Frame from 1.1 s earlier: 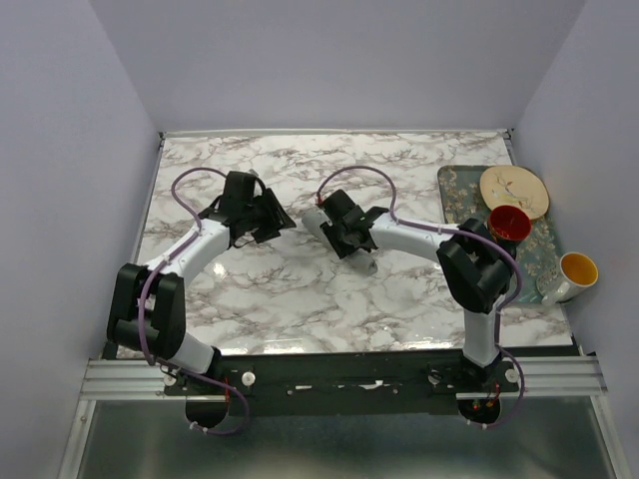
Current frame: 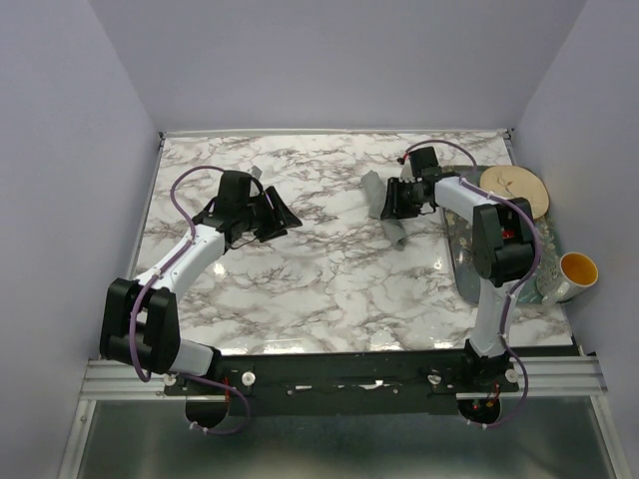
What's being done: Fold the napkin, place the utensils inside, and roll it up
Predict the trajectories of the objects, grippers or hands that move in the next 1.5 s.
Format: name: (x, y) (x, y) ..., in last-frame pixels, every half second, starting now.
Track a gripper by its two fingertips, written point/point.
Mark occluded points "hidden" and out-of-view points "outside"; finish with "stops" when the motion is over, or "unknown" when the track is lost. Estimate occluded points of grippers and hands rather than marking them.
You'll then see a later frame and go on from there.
robot's left gripper: (287, 231)/(300, 222) (288, 230)/(301, 222) (289, 229)/(302, 221) (302, 234)/(318, 229)

